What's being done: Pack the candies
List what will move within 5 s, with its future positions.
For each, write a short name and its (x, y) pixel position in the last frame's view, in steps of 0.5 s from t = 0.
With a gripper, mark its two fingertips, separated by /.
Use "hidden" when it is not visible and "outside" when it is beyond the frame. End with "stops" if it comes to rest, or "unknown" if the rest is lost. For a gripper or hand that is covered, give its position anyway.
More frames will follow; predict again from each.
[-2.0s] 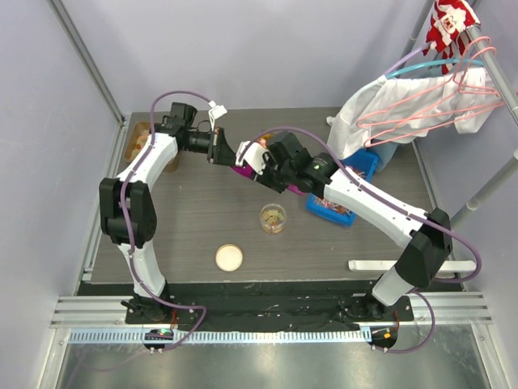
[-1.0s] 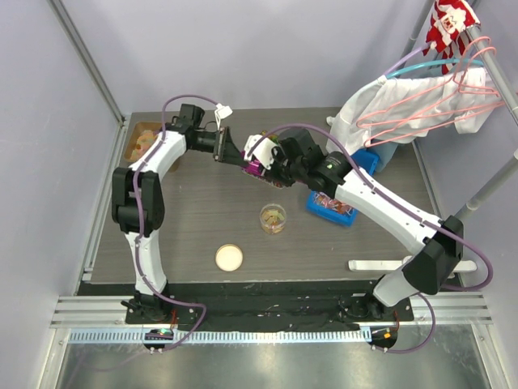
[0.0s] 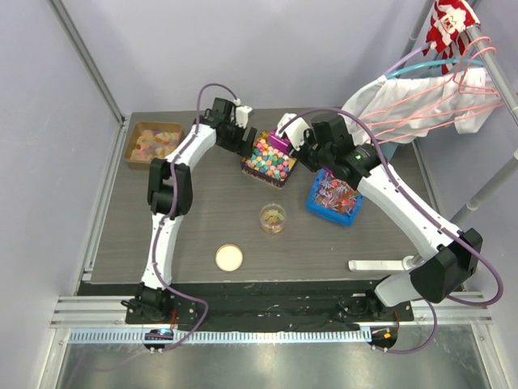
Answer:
magenta plastic scoop: (295, 152) (293, 152) (295, 154) (299, 156) hidden hidden hidden hidden (255, 176) (252, 179) (262, 174)
gold tin of colourful candies: (269, 160) (269, 160) (264, 164) (257, 170) (251, 171) (245, 171) (242, 173) (241, 177) stops
robot's left gripper: (235, 149)/(251, 155) (239, 148)/(250, 156) (246, 159)/(246, 159) (226, 158)/(226, 158) (218, 156)/(218, 156) (220, 159)/(220, 159) (223, 160)/(223, 160) (222, 165)/(222, 165) stops
robot's right gripper: (301, 157)/(306, 150) (299, 159)/(304, 152) (300, 158)/(305, 151) (305, 162)/(309, 154) (287, 163)/(289, 156) (282, 164)/(281, 156) (279, 161)/(277, 154) (271, 175)/(270, 168) (267, 186)/(267, 179) (254, 188)/(256, 182) (261, 184)/(264, 177)

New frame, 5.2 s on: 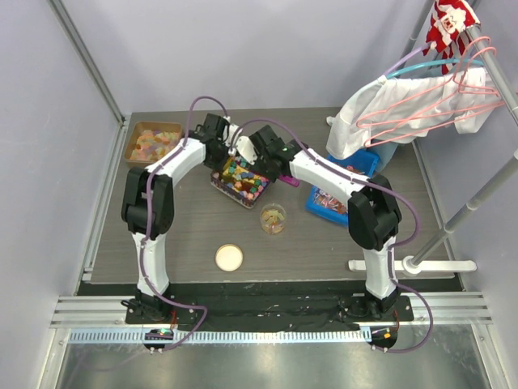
magenta plastic scoop: (267, 171) (282, 179) (295, 198) (289, 205) (284, 207) hidden (267, 164) (263, 172) (257, 180) (254, 184) hidden
gold tin of colourful candies: (240, 179) (235, 176) (227, 176) (227, 177) (227, 177) (226, 177) (231, 184) stops
robot's left gripper: (220, 170)/(220, 170) (212, 168)/(212, 168) (203, 171)/(203, 171) (203, 174)/(203, 174) (203, 174)/(203, 174) (204, 174)/(204, 174) (211, 174)/(212, 174) stops
robot's right gripper: (268, 176)/(271, 170) (284, 183)/(286, 176) (311, 201)/(311, 194) (316, 207)/(315, 199) (315, 205)/(314, 198) (309, 194)/(307, 186) (282, 165)/(280, 158) (279, 168)/(276, 162) (270, 177)/(266, 171) (266, 189)/(263, 182) (253, 198)/(252, 191)

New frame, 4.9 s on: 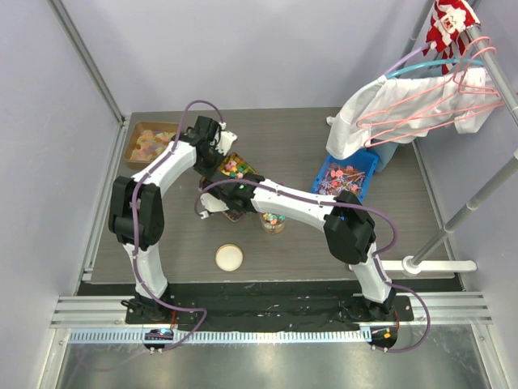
magenta plastic scoop: hidden hidden (248, 187) (266, 172) (292, 191) hidden hidden hidden (265, 154) (270, 143) (277, 140)
gold tin of colourful candies: (229, 186) (229, 188) (233, 188) (236, 185) (223, 178) (222, 179) (221, 181) (222, 182) (222, 182) (221, 171) (220, 161)
robot's left gripper: (211, 177)/(211, 177) (211, 180)/(211, 180) (212, 178)/(213, 178) (211, 177)/(211, 177) (198, 173)/(198, 173) (197, 175)/(197, 175) (196, 177)/(196, 177) (197, 179)/(197, 179) (197, 178)/(199, 178) (197, 170)/(197, 170) (195, 159)/(196, 160)
robot's right gripper: (254, 195)/(252, 188) (251, 206)/(251, 199) (254, 193)/(256, 187) (272, 179)/(275, 172) (306, 195)/(307, 187) (325, 204)/(324, 196) (316, 205)/(314, 197) (312, 197)/(310, 190) (289, 170)/(291, 162) (272, 145)/(277, 139) (277, 146)/(282, 142)

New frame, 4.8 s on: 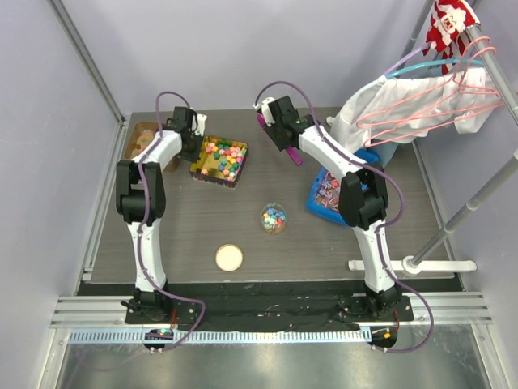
magenta plastic scoop: (277, 136) (277, 145) (278, 152) stops
round gold jar lid: (229, 258) (229, 258) (229, 258) (229, 258) (229, 258) (229, 258) hidden hidden hidden hidden (241, 218)
robot's left gripper: (195, 162)/(195, 162) (194, 165)/(206, 166) (193, 155)/(213, 160) (193, 188)/(211, 202) (216, 218)/(222, 244) (229, 239)/(226, 268) (227, 253)/(223, 276) (230, 257)/(229, 265) (230, 260)/(230, 260) (229, 217)/(229, 217) (234, 233)/(234, 233)
robot's right gripper: (280, 145)/(285, 140) (279, 160)/(284, 157) (276, 166)/(288, 157) (273, 147)/(291, 132) (289, 193)/(301, 171) (304, 211)/(316, 189) (306, 210)/(318, 187) (306, 209)/(318, 186) (303, 208)/(315, 185) (295, 204)/(305, 177) (283, 208)/(281, 176)

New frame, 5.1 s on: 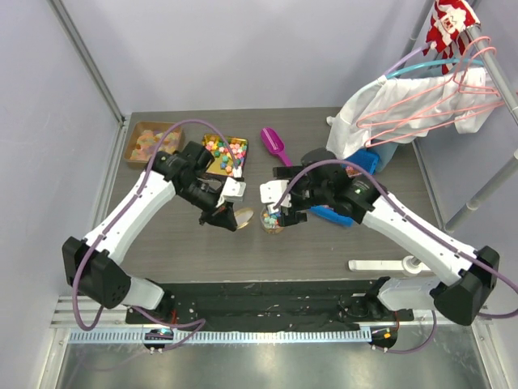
round gold jar lid: (241, 218) (244, 216) hidden hidden (244, 211) hidden hidden (249, 219) (243, 217) (243, 217) (246, 208)
robot's left gripper: (236, 230)/(236, 230) (240, 226)/(240, 226) (240, 226)/(240, 226) (244, 218)/(244, 218) (245, 212)/(242, 221) (227, 205)/(227, 229) (224, 199)/(230, 225) (237, 205)/(237, 233) (241, 210)/(240, 230) (241, 218)/(241, 222) (241, 219)/(241, 222)
robot's right gripper: (280, 212)/(277, 180) (263, 225)/(253, 197) (254, 222)/(247, 199) (252, 220)/(248, 208) (251, 211)/(250, 207) (254, 213)/(253, 209) (256, 210)/(256, 206) (254, 222)/(253, 218) (244, 219)/(244, 216) (244, 219)/(244, 216) (247, 218)/(248, 200)

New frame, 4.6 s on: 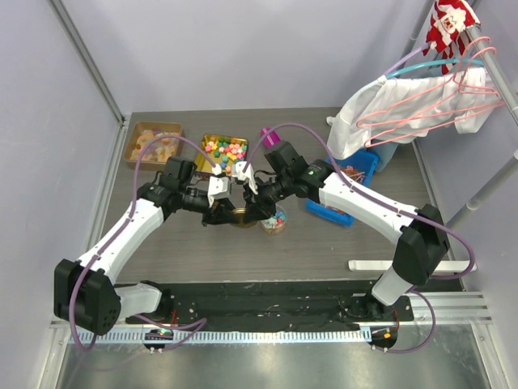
round gold jar lid: (243, 217) (246, 207) (250, 196) (249, 194) hidden hidden hidden (252, 199) (264, 201) (272, 209) (273, 216)
robot's left gripper: (241, 218)/(241, 222) (242, 218)/(241, 221) (247, 199)/(247, 202) (251, 195)/(251, 196) (249, 190)/(249, 190) (249, 190)/(249, 190) (250, 191)/(250, 191) (245, 187)/(244, 189) (227, 188)/(235, 202) (216, 179)/(230, 195) (217, 180)/(231, 196)
robot's right gripper: (244, 219)/(244, 216) (248, 217)/(249, 197) (264, 207)/(267, 174) (258, 203)/(262, 172) (251, 206)/(255, 174) (250, 206)/(255, 175) (251, 205)/(255, 177) (256, 211)/(260, 183) (274, 206)/(280, 181) (273, 223)/(277, 199) (274, 229)/(279, 206)

